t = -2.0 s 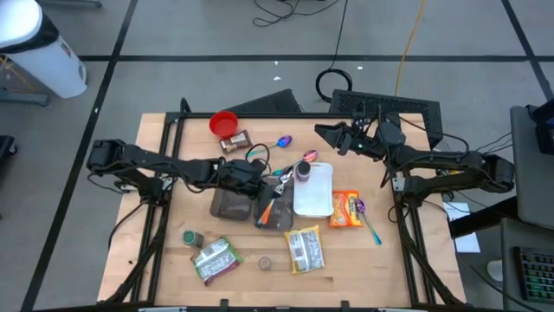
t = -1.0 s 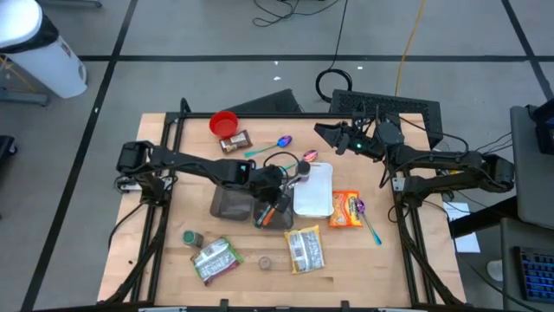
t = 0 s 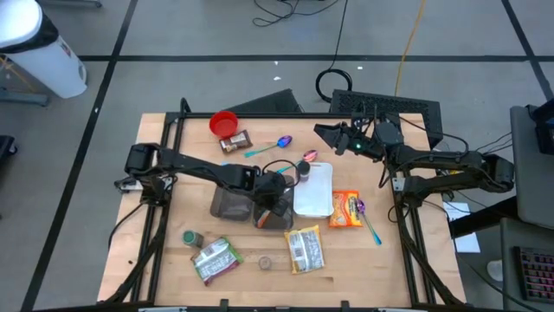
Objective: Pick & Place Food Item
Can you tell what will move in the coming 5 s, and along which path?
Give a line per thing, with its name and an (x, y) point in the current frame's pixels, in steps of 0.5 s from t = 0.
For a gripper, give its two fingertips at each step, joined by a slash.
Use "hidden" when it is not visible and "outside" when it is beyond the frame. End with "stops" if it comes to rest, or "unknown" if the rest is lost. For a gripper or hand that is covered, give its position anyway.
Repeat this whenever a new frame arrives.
robot's left gripper: (276, 205)/(277, 205) (276, 207)/(277, 207) (276, 200)/(279, 202) (282, 192)/(285, 195) (263, 176)/(264, 179) (238, 162)/(238, 167) (215, 135)/(216, 139) stops
robot's right gripper: (314, 127)/(315, 125) (314, 128)/(315, 125) (314, 128)/(315, 126) (313, 130)/(314, 128) (310, 142)/(312, 140) (309, 152)/(311, 150) (313, 135)/(317, 134) stops

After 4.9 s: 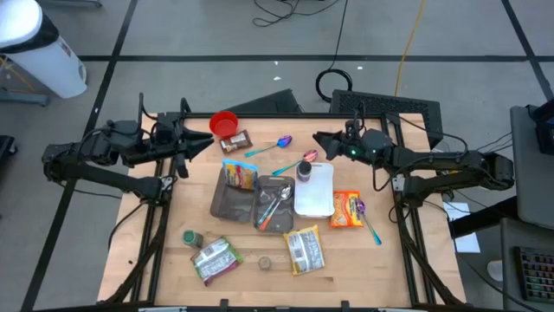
iridescent blue-purple spoon: (270, 146) (270, 146) (270, 146) (270, 146) (270, 146) (270, 146) (269, 146) (268, 146) (267, 146) (269, 143) (276, 135)
robot's left gripper: (215, 135)/(216, 140) (215, 135)/(216, 140) (214, 126)/(215, 131) (226, 130)/(228, 133) (239, 127)/(243, 131) (241, 109)/(248, 116) (241, 111)/(247, 118) (241, 112)/(247, 118) (242, 113)/(247, 119) (240, 117)/(246, 124) (238, 122)/(244, 130)
robot's right gripper: (313, 134)/(316, 132) (314, 120)/(317, 118) (294, 120)/(299, 119) (287, 132)/(292, 131) (289, 132)/(295, 131) (290, 137)/(296, 137) (286, 136)/(292, 136) (288, 136)/(291, 136) (285, 140)/(288, 140) (286, 139)/(286, 139) (294, 125)/(294, 125)

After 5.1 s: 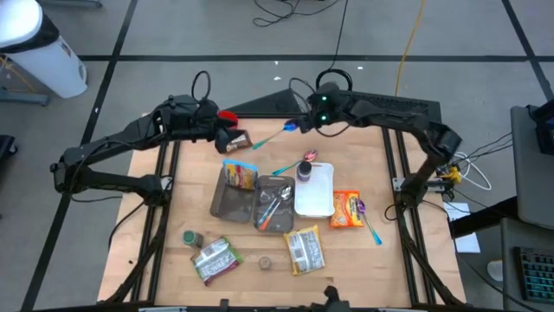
iridescent blue-purple spoon: (278, 133) (275, 150) (274, 162) (273, 169) (272, 175) (274, 176) (271, 180) (271, 182) (270, 184) (270, 184) (274, 190)
robot's left gripper: (239, 123)/(245, 131) (259, 136)/(262, 145) (275, 151)/(275, 160) (274, 159)/(276, 168) (274, 170)/(276, 175) (272, 182)/(272, 182) (271, 184)/(271, 185) (280, 187)/(280, 187) (275, 177)/(275, 177) (274, 187)/(274, 187) (278, 192)/(278, 192)
robot's right gripper: (296, 123)/(296, 123) (299, 131)/(299, 131) (295, 147)/(295, 147) (293, 153)/(293, 153) (294, 157)/(294, 157) (294, 157)/(294, 157) (294, 156)/(294, 154) (302, 149)/(306, 142) (328, 137)/(334, 130) (319, 153)/(322, 150) (319, 154)/(321, 152)

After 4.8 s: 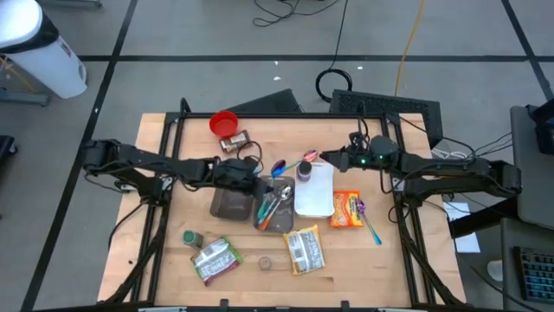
iridescent blue-purple spoon: (271, 186) (278, 196) (275, 201) (274, 205) stops
robot's left gripper: (274, 190)/(274, 190) (281, 198)/(281, 198) (276, 204)/(276, 204) (275, 208)/(275, 208) (275, 204)/(277, 205) (278, 199)/(285, 202) (284, 163)/(288, 170) (276, 151)/(279, 157) (273, 157)/(275, 165) (239, 130)/(242, 138) (214, 134)/(218, 143)

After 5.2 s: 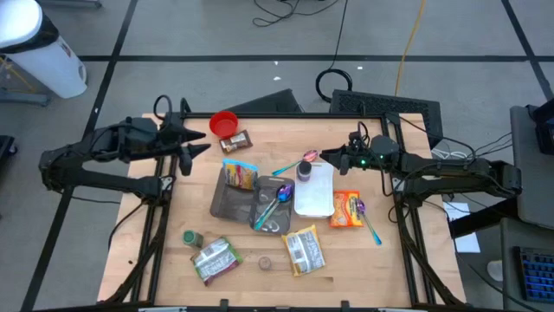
robot's left gripper: (208, 135)/(212, 144) (206, 137)/(211, 146) (203, 151)/(207, 160) (208, 166)/(211, 174) (217, 168)/(220, 176) (220, 179)/(221, 187) (218, 190)/(219, 199) (217, 215)/(217, 225) (224, 229)/(221, 240) (233, 234)/(229, 243) (233, 239)/(227, 248)
robot's right gripper: (319, 154)/(321, 152) (319, 154)/(321, 152) (319, 154)/(321, 151) (319, 155)/(322, 151) (320, 150)/(322, 146) (319, 147)/(320, 145) (312, 147)/(310, 143) (283, 161)/(282, 153) (288, 155)/(287, 147) (308, 148)/(307, 140) (307, 149)/(307, 141)

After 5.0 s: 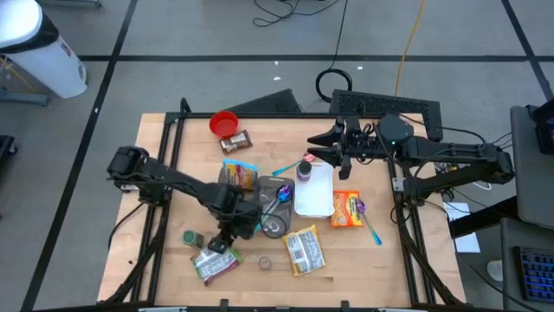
robot's left gripper: (233, 239)/(227, 248) (235, 241)/(229, 250) (233, 236)/(228, 246) (231, 235)/(226, 245) (229, 247)/(221, 257) (230, 253)/(221, 261) (225, 253)/(218, 262) (222, 266)/(214, 275) (232, 262)/(223, 271) (232, 263)/(223, 271) (224, 263)/(216, 271)
robot's right gripper: (307, 149)/(307, 141) (307, 150)/(307, 142) (307, 149)/(307, 141) (305, 148)/(307, 141) (306, 153)/(306, 147) (306, 161)/(306, 155) (306, 165)/(305, 158) (306, 165)/(305, 158) (307, 170)/(305, 164) stops

